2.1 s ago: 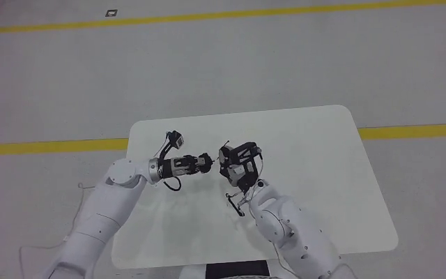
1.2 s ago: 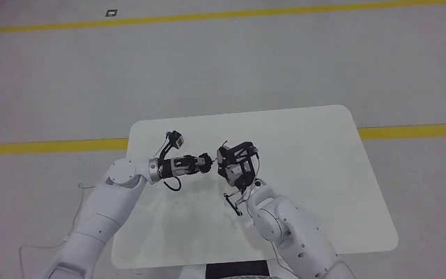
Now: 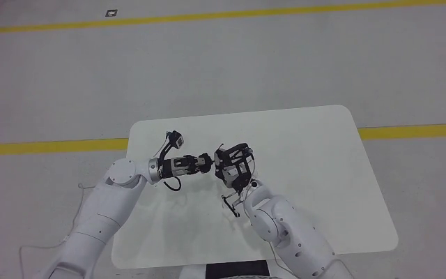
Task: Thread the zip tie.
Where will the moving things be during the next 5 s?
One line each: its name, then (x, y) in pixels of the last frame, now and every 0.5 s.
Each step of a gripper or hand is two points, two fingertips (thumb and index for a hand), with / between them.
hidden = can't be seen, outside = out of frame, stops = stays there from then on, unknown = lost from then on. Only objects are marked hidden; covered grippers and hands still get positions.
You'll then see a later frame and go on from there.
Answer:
black zip tie: (215, 156) (214, 157) (214, 156) (214, 156) (213, 157) (214, 158) (214, 157) (209, 153) (205, 149) (203, 145) (201, 141)
black zip tie: (205, 163) (204, 163) (204, 163) (205, 163) (205, 163) (204, 163) (203, 162) (200, 159) (197, 156) (195, 153) (194, 150)
robot's left gripper: (212, 161)/(212, 161) (212, 161)/(212, 161) (212, 161)/(212, 161) (212, 161)/(212, 161) (212, 161)/(212, 161) (212, 161)/(212, 161) (212, 161)/(212, 161) (208, 157)/(208, 156) (202, 153)/(202, 152) (200, 148)/(200, 148) (200, 147)/(200, 147)
robot's right gripper: (214, 154)/(215, 153) (212, 156)/(216, 154) (208, 156)/(225, 148) (214, 151)/(215, 151) (214, 152)/(214, 152) (213, 154)/(214, 153) (209, 164)/(238, 149) (211, 167)/(241, 153) (216, 171)/(223, 169) (217, 168)/(217, 176) (222, 157)/(209, 180)

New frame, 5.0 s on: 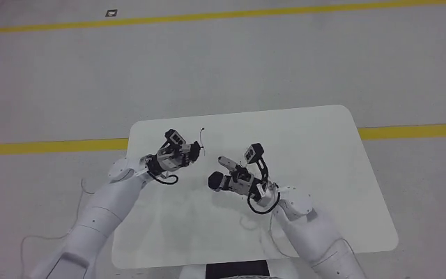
robot's right gripper: (222, 157)/(209, 180) (224, 148)/(206, 177) (226, 142)/(206, 172) (213, 150)/(206, 161) (210, 151)/(204, 160) (207, 150)/(202, 158) (206, 152)/(206, 153) (212, 148)/(201, 164) (208, 147)/(199, 160) (212, 144)/(204, 154) (211, 148)/(210, 149)

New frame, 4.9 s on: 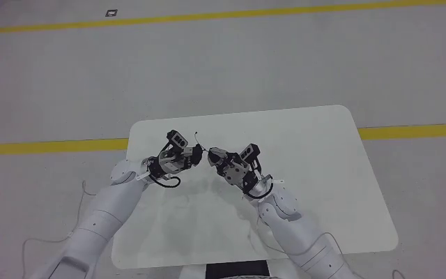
black zip tie: (201, 146) (205, 149) (212, 149) (216, 149) (217, 149) (217, 148) (217, 148) (217, 152) stops
robot's right gripper: (210, 148)/(210, 149) (217, 147)/(216, 147) (224, 143)/(224, 143) (230, 141)/(230, 141) (231, 141)/(231, 141) (230, 143)/(230, 143) (233, 142)/(233, 142) (241, 138)/(241, 139) (246, 136)/(228, 154) (238, 138)/(215, 166) (231, 140)/(212, 166)

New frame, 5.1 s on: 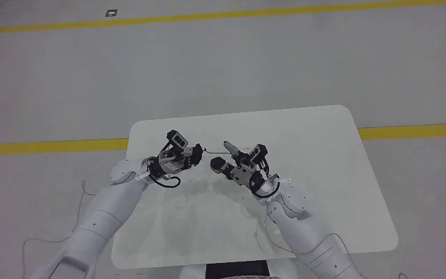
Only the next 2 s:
robot's right gripper: (228, 141)/(212, 163) (218, 149)/(217, 151) (225, 147)/(225, 147) (267, 131)/(249, 144) (292, 123)/(256, 144)

